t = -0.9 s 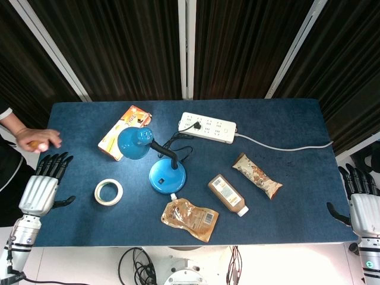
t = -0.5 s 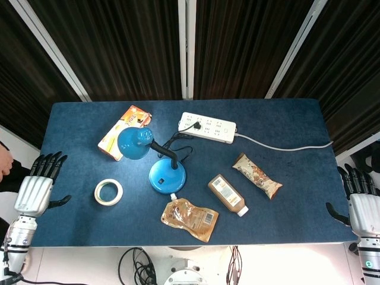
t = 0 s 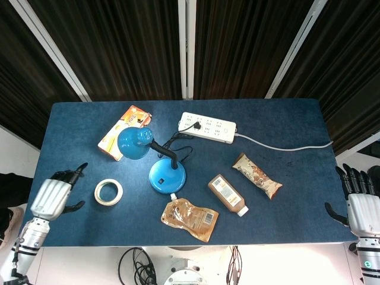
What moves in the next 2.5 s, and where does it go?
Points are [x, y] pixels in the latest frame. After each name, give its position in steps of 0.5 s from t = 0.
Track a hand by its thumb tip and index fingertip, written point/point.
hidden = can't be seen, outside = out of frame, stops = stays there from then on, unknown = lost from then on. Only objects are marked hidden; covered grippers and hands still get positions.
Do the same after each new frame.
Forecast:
left robot hand: [84, 202]/[87, 163] [138, 205]/[154, 182] [143, 202]/[159, 180] [144, 199]/[161, 180] [134, 191]/[147, 168] [72, 188]/[66, 150]
right robot hand: [326, 203]/[336, 167] [330, 204]/[341, 168] [334, 204]/[347, 168] [336, 204]/[350, 167] [334, 202]/[348, 167] [330, 204]/[340, 167]

